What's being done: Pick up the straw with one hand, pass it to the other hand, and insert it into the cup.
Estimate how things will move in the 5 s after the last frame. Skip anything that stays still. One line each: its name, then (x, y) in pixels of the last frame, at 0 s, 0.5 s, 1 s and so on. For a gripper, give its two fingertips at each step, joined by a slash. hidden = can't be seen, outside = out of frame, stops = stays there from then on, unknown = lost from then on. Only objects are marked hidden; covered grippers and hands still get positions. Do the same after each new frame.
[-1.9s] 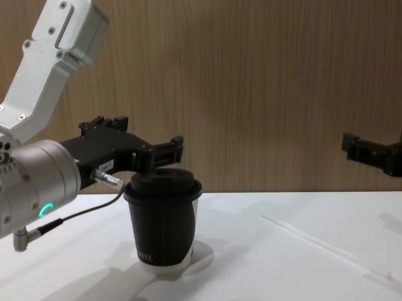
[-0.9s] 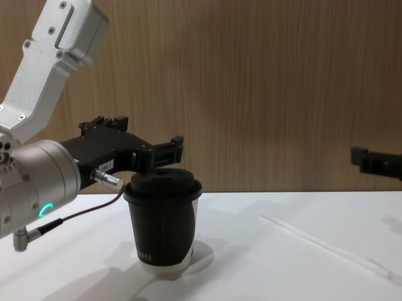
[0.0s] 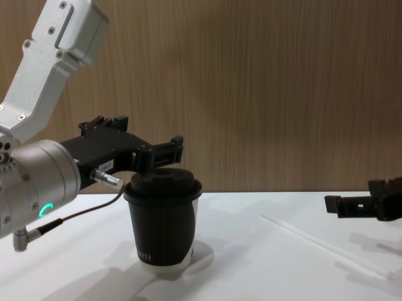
white straw: (325, 245) (325, 245) (325, 245) (325, 245) (325, 245) (325, 245) (325, 245) (319, 244) (318, 237) (315, 182) (302, 95)
right gripper: (329, 204)/(373, 189) (330, 223)/(372, 206) (331, 234)/(372, 216) (332, 246)/(372, 226) (334, 254)/(372, 233) (335, 259)/(369, 238) (339, 259)/(361, 246) (350, 257)/(357, 253) (352, 250)/(356, 247) (348, 198)/(353, 196) (332, 115)/(336, 113)

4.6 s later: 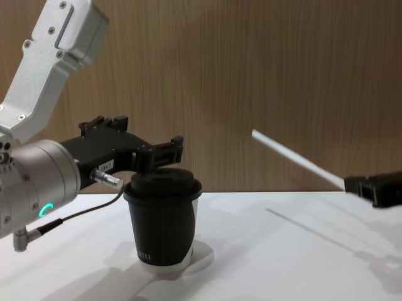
white straw: (315, 169) (299, 77) (274, 11) (244, 0) (229, 0) (226, 0) (223, 0) stops
left gripper: (179, 142)/(123, 122) (179, 142)/(123, 122) (179, 142)/(123, 122) (179, 142)/(123, 122) (179, 142)/(123, 122) (184, 101)/(127, 90) (188, 60)/(132, 57) (190, 16)/(136, 22) (186, 0)/(137, 0) (190, 0)/(144, 0) (204, 0)/(158, 0)
right gripper: (347, 186)/(352, 184) (328, 98)/(332, 95) (301, 35)/(305, 33) (265, 14)/(269, 12) (248, 14)/(252, 11) (245, 14)/(249, 12) (242, 15)/(246, 13) stops

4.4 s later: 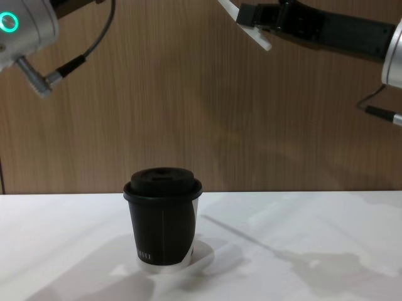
white straw: (221, 0) (221, 0) (221, 0) (221, 0) (221, 0) (219, 0) (214, 0) (204, 6) (195, 11) (181, 21) (161, 36)
left gripper: (188, 0)/(141, 0) (201, 0)/(155, 0) (215, 0)/(170, 0) (223, 0)/(179, 0) (222, 0)/(186, 0) (198, 0)/(190, 0) (188, 0)/(186, 0) (183, 0)/(180, 0) (177, 0)/(173, 0) (169, 1)/(164, 2) (157, 5)/(151, 5)
right gripper: (240, 15)/(244, 13) (240, 15)/(244, 13) (240, 15)/(244, 13) (240, 15)/(244, 13) (240, 15)/(244, 13) (240, 15)/(244, 13) (239, 14)/(244, 13) (231, 11)/(249, 17) (222, 8)/(253, 21) (217, 6)/(256, 24) (217, 6)/(256, 24)

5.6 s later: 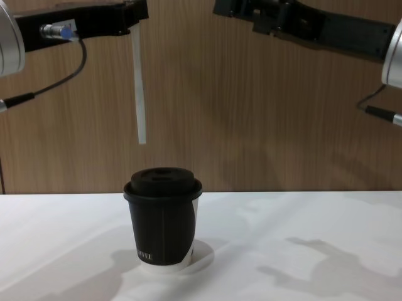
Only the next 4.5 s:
white straw: (136, 55) (138, 64) (145, 69) (152, 76) (158, 82) (161, 86) (161, 98) (159, 122) (158, 146) (157, 161)
left gripper: (143, 9)/(136, 10) (143, 23)/(136, 23) (151, 31)/(144, 32) (158, 40)/(152, 40) (163, 48)/(157, 49) (167, 55)/(160, 55) (168, 62)/(157, 61) (171, 69)/(148, 67) (175, 77)/(140, 74) (177, 82)/(134, 78)

